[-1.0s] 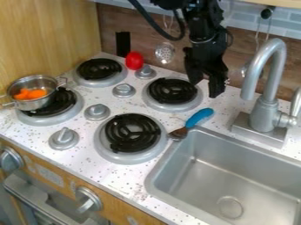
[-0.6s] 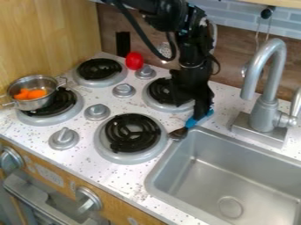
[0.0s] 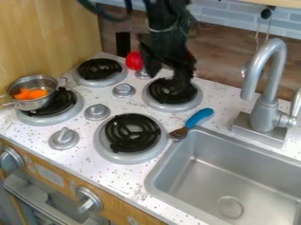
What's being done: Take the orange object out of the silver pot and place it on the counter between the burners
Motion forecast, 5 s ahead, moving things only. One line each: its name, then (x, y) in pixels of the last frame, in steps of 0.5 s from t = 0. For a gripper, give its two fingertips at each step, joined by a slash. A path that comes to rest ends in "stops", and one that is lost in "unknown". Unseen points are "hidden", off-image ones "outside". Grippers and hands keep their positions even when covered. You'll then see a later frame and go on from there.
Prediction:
orange toy food: (30, 94) (30, 94) (30, 94) (30, 94) (30, 94) (30, 94) (30, 94) (32, 94) (34, 88) (32, 75) (52, 79)
black robot gripper: (152, 77)/(178, 92) (91, 67)/(119, 79) (40, 66)/(69, 75) (15, 73)/(46, 74) (11, 79)/(42, 77) (13, 84)/(43, 81) (17, 93)/(47, 88) (21, 101)/(50, 96) (24, 96)/(47, 92) (22, 82)/(43, 80) (43, 85)/(63, 84)

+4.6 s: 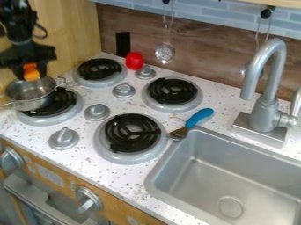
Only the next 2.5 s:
orange toy food: (31, 72) (58, 80) (84, 88) (109, 96) (123, 100) (128, 102)
black robot gripper: (21, 79)/(42, 78) (48, 86)/(68, 86) (75, 93)/(94, 95) (101, 99)/(119, 103) (114, 101)/(132, 105) (117, 100)/(139, 105)

